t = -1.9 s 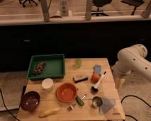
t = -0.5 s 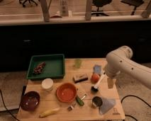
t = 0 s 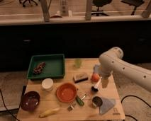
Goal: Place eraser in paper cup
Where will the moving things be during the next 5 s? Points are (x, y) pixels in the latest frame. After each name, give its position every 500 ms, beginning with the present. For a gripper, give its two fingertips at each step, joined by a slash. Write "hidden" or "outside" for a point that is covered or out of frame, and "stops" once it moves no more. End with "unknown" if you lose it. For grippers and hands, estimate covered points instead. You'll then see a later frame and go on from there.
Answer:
robot's right gripper: (104, 87)/(98, 72) (100, 86)/(95, 71) (97, 85)/(92, 71) (93, 85)/(89, 70) (91, 85)/(87, 71) (89, 85)/(86, 71) (88, 85)/(85, 72) stops

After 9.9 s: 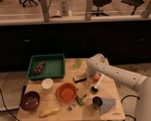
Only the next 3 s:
robot's right gripper: (88, 86)/(86, 73) (87, 85)/(82, 72) (84, 85)/(79, 75) (82, 82)/(80, 78) (82, 80)/(82, 79) (82, 79)/(82, 79) (81, 78)/(81, 78)

